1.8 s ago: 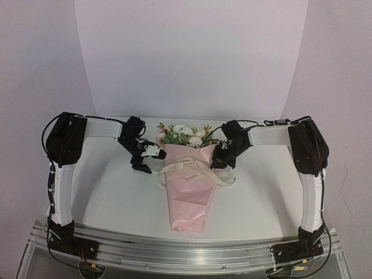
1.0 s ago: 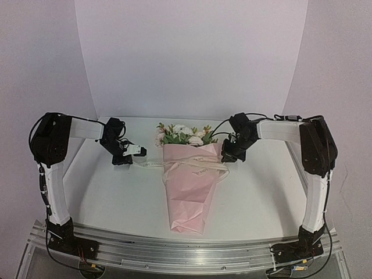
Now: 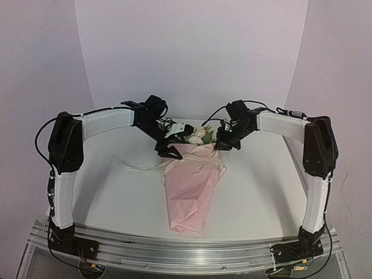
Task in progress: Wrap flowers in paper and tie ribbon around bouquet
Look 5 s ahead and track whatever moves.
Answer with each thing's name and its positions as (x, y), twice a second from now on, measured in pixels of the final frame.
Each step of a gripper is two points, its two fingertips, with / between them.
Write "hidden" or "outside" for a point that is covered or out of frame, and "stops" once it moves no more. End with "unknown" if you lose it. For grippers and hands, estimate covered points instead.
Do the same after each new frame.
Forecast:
cream printed ribbon: (182, 162) (184, 159) (184, 157) (181, 158) (180, 163) (179, 166) (176, 167) (179, 169) stops
robot's left gripper: (184, 143)/(181, 158) (184, 158)/(184, 167) (187, 158)/(187, 158) (190, 155)/(190, 155) (190, 155)/(190, 155) (192, 153)/(192, 153) (194, 172)/(194, 172) (192, 177)/(192, 177) stops
robot's right gripper: (215, 149)/(215, 149) (213, 142)/(214, 142) (207, 127)/(207, 127) (195, 145)/(195, 146) (190, 154)/(190, 154) (199, 162)/(199, 162) (196, 158)/(200, 162) (204, 159)/(211, 165) (205, 141)/(213, 147) (199, 156)/(206, 161) (198, 159)/(200, 160)

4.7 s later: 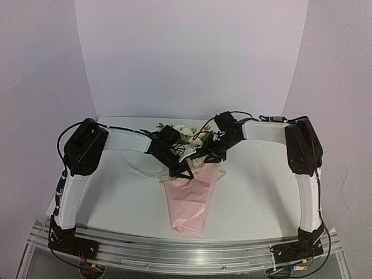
flower bouquet in pink paper: (187, 174) (187, 173) (187, 172) (187, 172) (187, 172) (188, 172) (191, 170) (195, 169) (202, 161) (201, 166) (198, 164)
cream printed ribbon: (180, 169) (180, 168) (181, 167) (182, 167) (184, 166) (186, 165) (188, 158) (191, 150) (190, 137) (190, 139) (214, 148)
robot's left gripper: (193, 178)/(193, 178) (193, 178)/(193, 178) (192, 172)/(193, 180) (184, 165)/(180, 183) (149, 162)/(145, 179) (154, 171)/(154, 171) (145, 169)/(145, 169) (148, 171)/(148, 171) (162, 161)/(162, 161) (164, 159)/(164, 159) (147, 171)/(147, 171)
robot's right gripper: (198, 157)/(205, 161) (199, 159)/(199, 159) (211, 145)/(211, 145) (213, 148)/(213, 148) (213, 150)/(213, 150) (216, 146)/(216, 146) (230, 121)/(230, 121) (229, 102)/(229, 102) (212, 65)/(212, 65) (205, 70)/(205, 70) (278, 112)/(278, 112)

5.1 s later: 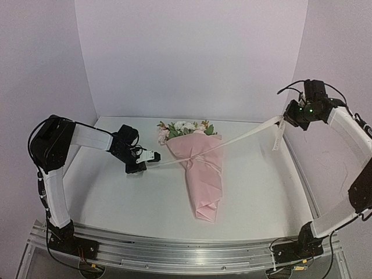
flower bouquet in pink paper: (198, 163) (196, 161) (194, 160) (194, 160) (194, 160) (194, 160) (192, 161) (189, 163) stops
cream printed ribbon: (218, 149) (216, 156) (215, 164) (212, 162) (210, 158) (207, 155) (208, 159) (207, 167) (201, 167) (193, 162) (194, 164)
robot's left gripper: (144, 169)/(144, 169) (119, 159)/(119, 159) (119, 159)/(119, 159) (118, 158)/(118, 158) (119, 157)/(119, 157) (139, 107)/(139, 107) (118, 131)/(118, 131) (107, 144)/(107, 144) (138, 124)/(138, 124) (159, 120)/(159, 120) (160, 122)/(160, 122)
robot's right gripper: (285, 118)/(285, 118) (294, 156)/(294, 156) (298, 166)/(298, 166) (297, 178)/(298, 178) (294, 179)/(294, 179) (287, 158)/(287, 158) (301, 160)/(301, 161) (294, 183)/(294, 183) (280, 178)/(280, 179) (252, 169)/(266, 178) (182, 148)/(192, 138)

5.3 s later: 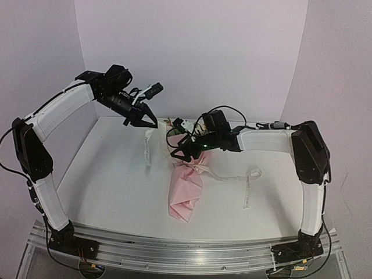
cream printed ribbon: (194, 165) (194, 164) (195, 166) (200, 173) (199, 173) (199, 173) (199, 173) (198, 172) (198, 172) (188, 163) (176, 152)
robot's left gripper: (160, 126)/(160, 126) (162, 122)/(162, 122) (160, 121)/(160, 121) (143, 172)/(139, 188) (170, 151)/(170, 164) (177, 154)/(178, 160) (179, 160)/(179, 160) (181, 159)/(181, 159) (183, 161)/(183, 161) (184, 165)/(184, 165) (183, 167)/(183, 167)
robot's right gripper: (172, 155)/(178, 145) (167, 157)/(169, 150) (168, 150)/(169, 150) (183, 148)/(183, 148) (183, 147)/(183, 147) (180, 146)/(180, 146) (179, 147)/(179, 147) (216, 152)/(234, 158) (242, 186)/(255, 191) (243, 173)/(243, 173) (151, 97)/(151, 97)

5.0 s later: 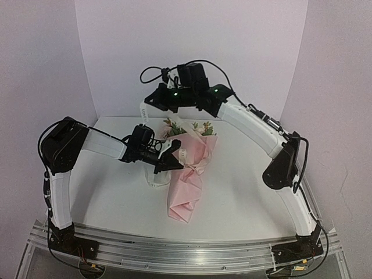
cream printed ribbon: (176, 152) (178, 164) (183, 169) (182, 169) (182, 169) (182, 170) (181, 170) (180, 169) (178, 169) (184, 178) (187, 184)
robot's left gripper: (183, 167)/(183, 167) (184, 169)/(184, 169) (184, 170)/(184, 170) (184, 171)/(184, 171) (183, 170)/(183, 170) (165, 141)/(162, 154) (159, 156)/(160, 166) (157, 162)/(157, 162) (172, 151)/(172, 151) (215, 193)/(215, 193) (226, 183)/(214, 208)
robot's right gripper: (147, 101)/(147, 101) (135, 113)/(149, 121) (193, 127)/(204, 127) (182, 154)/(189, 148) (181, 154)/(181, 153) (183, 150)/(183, 150) (180, 151)/(180, 151) (180, 149)/(180, 149) (179, 144)/(180, 144) (178, 147)/(178, 147) (178, 148)/(178, 148)

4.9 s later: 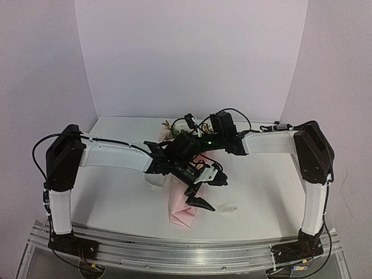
robot's left gripper: (227, 185)/(214, 210) (185, 138)/(185, 148) (172, 151)/(177, 162) (179, 148)/(182, 154) (179, 151)/(179, 151) (178, 153)/(178, 153) (178, 152)/(178, 152) (174, 158)/(174, 158) (170, 167)/(170, 167) (158, 167)/(164, 166) (158, 154)/(161, 156)
robot's right gripper: (178, 148)/(178, 148) (177, 147)/(178, 147) (176, 144)/(176, 144) (174, 144)/(175, 143) (173, 146)/(183, 145) (170, 174)/(180, 169) (173, 177)/(178, 174) (187, 172)/(188, 172) (191, 175)/(191, 175) (188, 180)/(188, 180) (187, 180)/(188, 180)

